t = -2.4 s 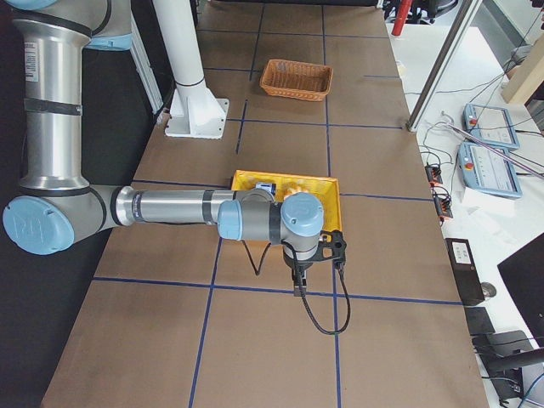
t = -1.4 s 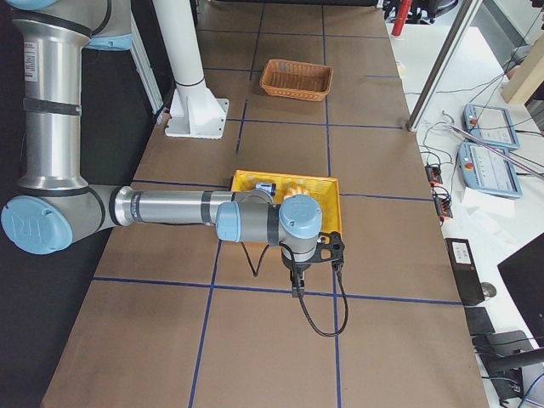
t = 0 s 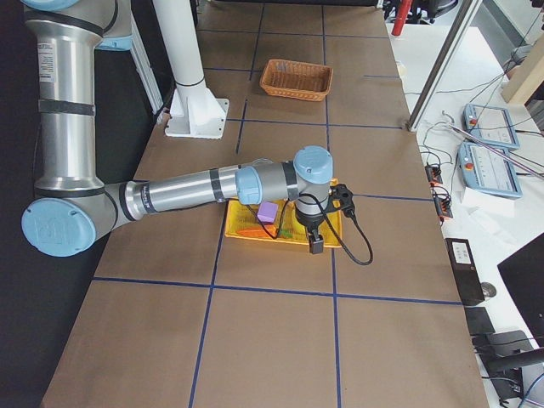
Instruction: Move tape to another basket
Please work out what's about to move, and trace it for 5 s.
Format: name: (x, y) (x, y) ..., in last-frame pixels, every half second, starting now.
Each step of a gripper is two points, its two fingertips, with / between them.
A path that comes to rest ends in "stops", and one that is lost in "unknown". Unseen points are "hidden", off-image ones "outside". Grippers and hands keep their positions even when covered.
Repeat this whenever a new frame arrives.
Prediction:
yellow tape roll: (305, 220) (305, 220) (305, 220) (305, 220) (305, 220) (305, 220) (305, 217) (305, 214) (314, 192) (317, 158) (317, 124)
robot's left gripper: outside outside outside outside outside outside outside outside outside outside (312, 5)/(312, 9)
robot's right gripper: (305, 224)/(313, 251) (311, 201)/(316, 225) (312, 204)/(316, 227) (309, 212)/(313, 234) (305, 215)/(309, 236) (304, 216)/(308, 237) (305, 220)/(308, 233) (305, 220)/(306, 225) (310, 200)/(311, 205) (320, 163)/(319, 168) (314, 138)/(313, 142)

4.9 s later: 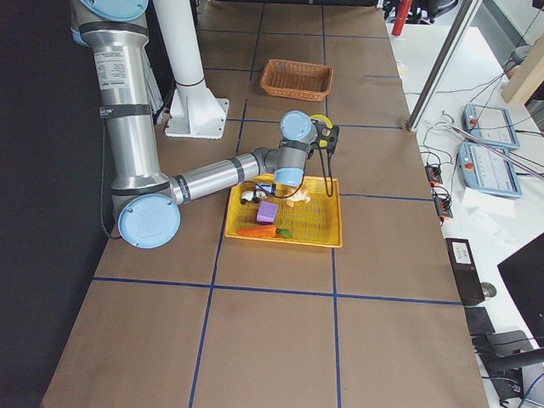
yellow tape roll: (319, 127) (305, 108) (291, 89) (280, 73) (272, 61) (263, 49) (258, 46) (256, 45) stops
robot's left gripper: (311, 2)/(311, 6) (311, 20)/(313, 20) (309, 27)/(313, 23) (304, 32)/(310, 23) (291, 33)/(301, 19) (276, 32)/(289, 14) (269, 36)/(283, 18) (265, 39)/(279, 22) (261, 41)/(275, 25) stops
robot's right gripper: (315, 141)/(314, 146) (305, 116)/(304, 121) (291, 97)/(289, 102) (275, 81)/(273, 86) (265, 68)/(264, 73) (261, 60)/(260, 64) (256, 57)/(255, 61) (251, 55)/(249, 59) stops

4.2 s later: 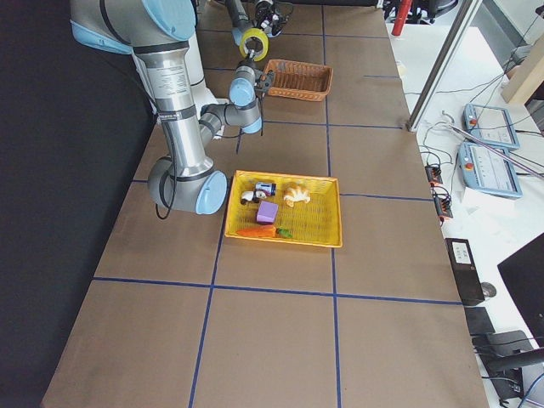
yellow tape roll: (253, 44) (253, 44) (253, 44) (253, 44) (253, 43) (256, 43) (267, 43) (279, 43) (287, 46) (290, 54) (291, 63)
robot's left gripper: (260, 41)/(274, 24) (259, 41)/(274, 24) (260, 41)/(273, 27) (261, 41)/(270, 32) (261, 41)/(267, 35) (262, 40)/(265, 36) (267, 35)/(270, 31) (284, 37)/(287, 34) (293, 49)/(294, 47) (297, 59)/(298, 58) (292, 74)/(292, 75)
robot's right gripper: (251, 54)/(250, 58) (251, 55)/(249, 59) (251, 55)/(249, 59) (250, 54)/(249, 58) (252, 51)/(249, 60) (254, 46)/(247, 66) (257, 47)/(250, 67) (281, 54)/(275, 76) (311, 80)/(309, 104) (331, 115)/(335, 137) (328, 148)/(335, 166)

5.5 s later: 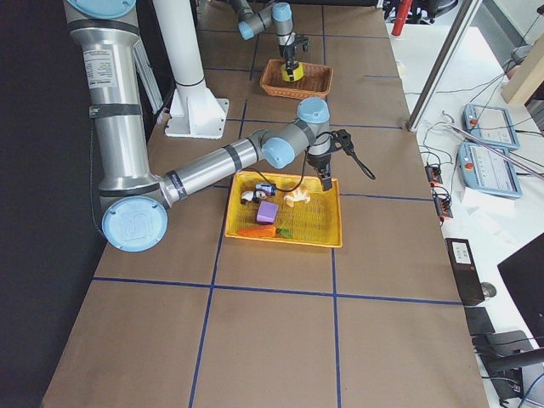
robot's left gripper: (293, 79)/(293, 81) (296, 79)/(296, 83) (299, 69)/(297, 78) (305, 43)/(302, 54) (309, 17)/(306, 25) (309, 3)/(307, 9) outside/(306, 4) outside outside stops
robot's right gripper: (317, 170)/(326, 189) (315, 174)/(323, 195) (316, 178)/(323, 199) (308, 203)/(319, 226) (284, 237)/(290, 265) (273, 250)/(275, 279) (272, 253)/(271, 284) (274, 252)/(274, 283) stops

